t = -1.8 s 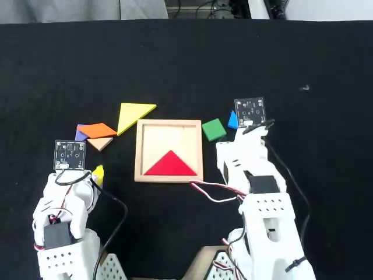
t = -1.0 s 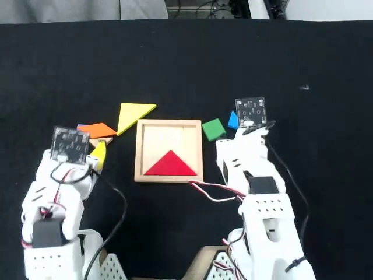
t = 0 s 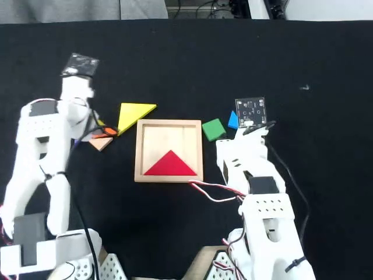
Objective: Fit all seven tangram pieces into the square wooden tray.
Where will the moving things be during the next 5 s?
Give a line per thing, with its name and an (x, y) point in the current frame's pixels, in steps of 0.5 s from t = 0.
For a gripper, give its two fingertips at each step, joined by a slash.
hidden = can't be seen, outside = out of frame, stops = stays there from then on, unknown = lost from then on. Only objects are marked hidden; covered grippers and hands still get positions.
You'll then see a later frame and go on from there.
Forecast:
square wooden tray: (169, 150) (169, 150) (169, 150) (169, 150) (169, 150) (169, 150) (169, 150) (170, 153) (172, 158) stops
large red triangle: (171, 166) (171, 166) (171, 166) (171, 166) (171, 166) (171, 166) (171, 166) (171, 169) (172, 174) stops
left gripper: (99, 129)/(104, 127) (89, 132)/(96, 129) (87, 132)/(93, 130) (89, 126)/(95, 124) (103, 111)/(115, 114) (117, 106)/(137, 117) (118, 106)/(135, 121) (120, 106)/(137, 123) (122, 106)/(141, 123) (121, 106)/(138, 126) (121, 106)/(139, 126)

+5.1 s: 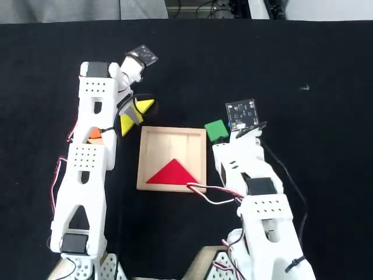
large yellow triangle: (131, 113) (131, 113) (133, 112) (135, 110) (136, 111) (137, 111) (137, 111) (137, 111) (137, 111) (131, 117) (118, 119)
left gripper: (121, 106)/(140, 124) (121, 106)/(139, 125) (125, 105)/(138, 117) (130, 103)/(138, 109) (138, 96)/(145, 98) (146, 88)/(152, 88) (151, 88)/(157, 88) (154, 95)/(160, 95) (157, 101)/(164, 101) (148, 112)/(153, 114) (133, 121)/(138, 127)

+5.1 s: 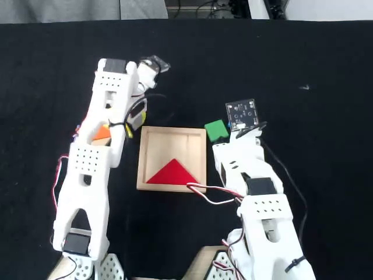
large yellow triangle: (115, 120) (113, 122) (112, 123) (115, 129) (115, 138) stops
orange parallelogram: (97, 132) (96, 131) (96, 131) (93, 135) (91, 139) (90, 144) (89, 145) (89, 145) (89, 145) stops
small tan triangle: (100, 143) (100, 143) (100, 143) (98, 146) (96, 150) (96, 153) (96, 153) (96, 153) (96, 153) (94, 156) (94, 156)
left gripper: (130, 123)/(135, 129) (121, 119)/(126, 122) (120, 96)/(127, 94) (122, 117)/(131, 115) (124, 127)/(136, 127) (105, 138)/(117, 139) (105, 141)/(124, 138) (106, 145)/(131, 137) (104, 150)/(145, 131) (102, 146)/(142, 128) (102, 146)/(139, 131)

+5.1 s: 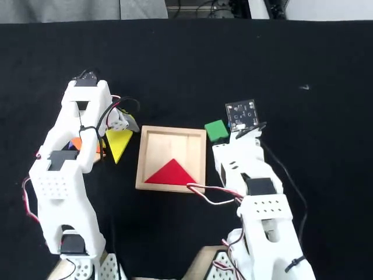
large yellow triangle: (117, 138) (116, 138) (117, 139) (118, 139) (119, 139) (118, 139) (117, 140) (117, 140) (117, 140) (113, 150) (107, 163)
orange parallelogram: (86, 145) (86, 145) (86, 145) (86, 145) (86, 145) (86, 145) (86, 145) (86, 145) (86, 145) (82, 147) (78, 150)
small tan triangle: (94, 156) (94, 156) (94, 156) (94, 156) (94, 156) (94, 156) (94, 156) (94, 156) (94, 156) (90, 160) (84, 164)
left gripper: (103, 146)/(139, 131) (104, 146)/(135, 134) (105, 145)/(136, 134) (106, 144)/(137, 135) (107, 140)/(138, 131) (107, 139)/(139, 130) (105, 143)/(137, 134) (102, 131)/(134, 127) (102, 120)/(136, 122) (92, 130)/(125, 135) (80, 148)/(111, 154)

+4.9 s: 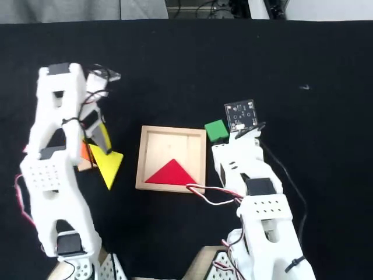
large yellow triangle: (107, 163) (107, 163) (107, 163) (107, 163) (107, 163) (104, 164) (99, 166) (97, 167) (96, 167) (99, 157) (108, 146)
orange parallelogram: (78, 150) hidden hidden hidden hidden hidden hidden hidden hidden hidden (64, 152)
left gripper: (79, 146)/(108, 153) (86, 155)/(121, 156) (94, 164)/(134, 158) (101, 173)/(147, 160) (94, 170)/(137, 150) (90, 170)/(132, 149) (90, 174)/(130, 155) (89, 175)/(121, 161) (87, 174)/(115, 164) (91, 161)/(113, 155) (103, 147)/(118, 145)

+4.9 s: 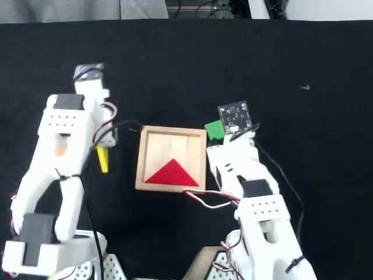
large yellow triangle: (101, 148) (135, 139) (148, 146) (149, 146) (148, 150) (145, 156) (143, 156) (145, 156) (150, 156) stops
left gripper: (96, 149)/(112, 146) (129, 141)/(143, 143) (142, 147)/(157, 149) (143, 147)/(158, 150) (142, 151)/(158, 153) (138, 156)/(154, 158) (135, 157)/(157, 160) (137, 159)/(167, 164) (144, 158)/(173, 163) (154, 154)/(184, 157) (161, 151)/(192, 152)
right gripper: (216, 142)/(211, 142) (227, 139)/(222, 138) stops

